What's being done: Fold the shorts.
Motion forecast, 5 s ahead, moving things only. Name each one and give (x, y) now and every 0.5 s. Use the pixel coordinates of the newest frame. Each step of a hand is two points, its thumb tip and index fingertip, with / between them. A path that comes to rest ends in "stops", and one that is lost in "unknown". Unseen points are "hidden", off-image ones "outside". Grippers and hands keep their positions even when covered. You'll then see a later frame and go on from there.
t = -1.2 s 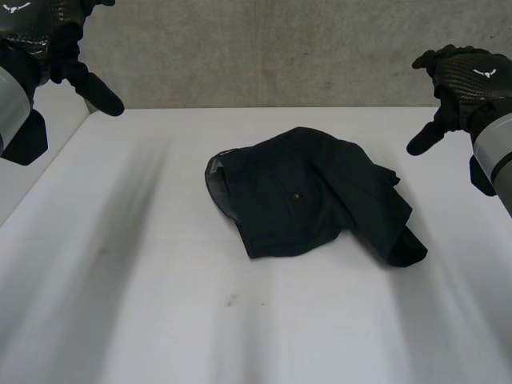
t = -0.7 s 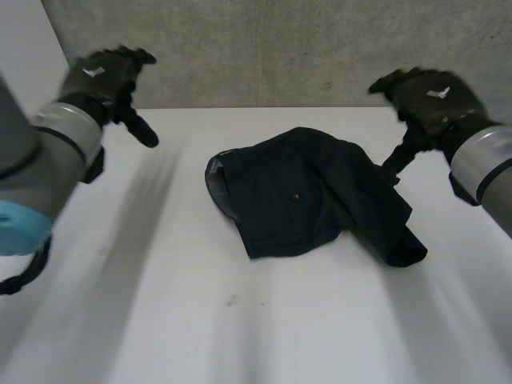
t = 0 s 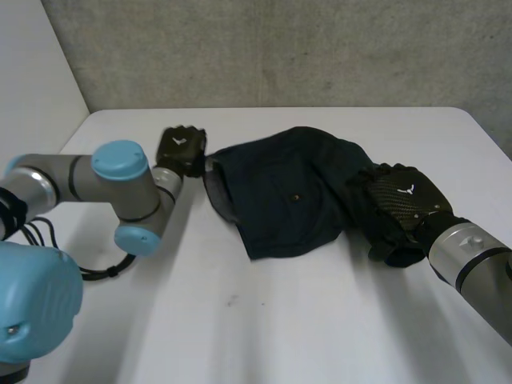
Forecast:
dark green shorts: (308, 194) (282, 190) (256, 185) (240, 182) (187, 160) (210, 182) (268, 218) (280, 211) (308, 201) (331, 200) (336, 198)
left black robot hand: (206, 169)/(204, 146) (176, 174)/(178, 142) (146, 180)/(152, 138) (131, 180)/(139, 144) (113, 103)/(119, 81) (214, 148)/(242, 101) (268, 236)/(306, 161) (174, 227)/(192, 154) (176, 227)/(191, 156) (185, 226)/(202, 156) (186, 233)/(203, 163)
right black robot hand: (374, 256)/(349, 186) (373, 262)/(349, 191) (372, 267)/(350, 197) (372, 274)/(350, 201) (372, 277)/(346, 204) (400, 256)/(379, 183) (393, 253)/(378, 180) (371, 242)/(355, 189) (403, 193)/(397, 159) (355, 252)/(352, 190) (333, 267)/(324, 228)

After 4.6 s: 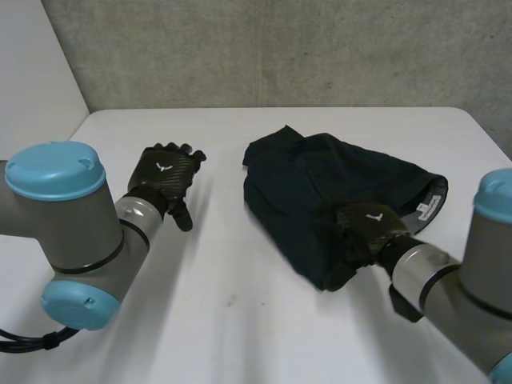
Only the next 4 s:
dark green shorts: (332, 200) (338, 198) (334, 209) (278, 167) (233, 147) (256, 215) (270, 256) (269, 247) (268, 234)
left black robot hand: (186, 228)/(203, 158) (186, 234)/(203, 165) (234, 226)/(244, 176) (180, 133)/(190, 98) (122, 72)/(136, 37) (157, 141)/(175, 90) (178, 194)/(196, 144) (178, 192)/(190, 166) (178, 162)/(186, 150)
right black robot hand: (330, 286)/(322, 214) (334, 262)/(325, 232) (348, 186)/(334, 162) (387, 106)/(370, 81) (405, 83)/(387, 49) (370, 151)/(351, 101) (343, 203)/(326, 151) (334, 198)/(322, 167) (334, 167)/(325, 150)

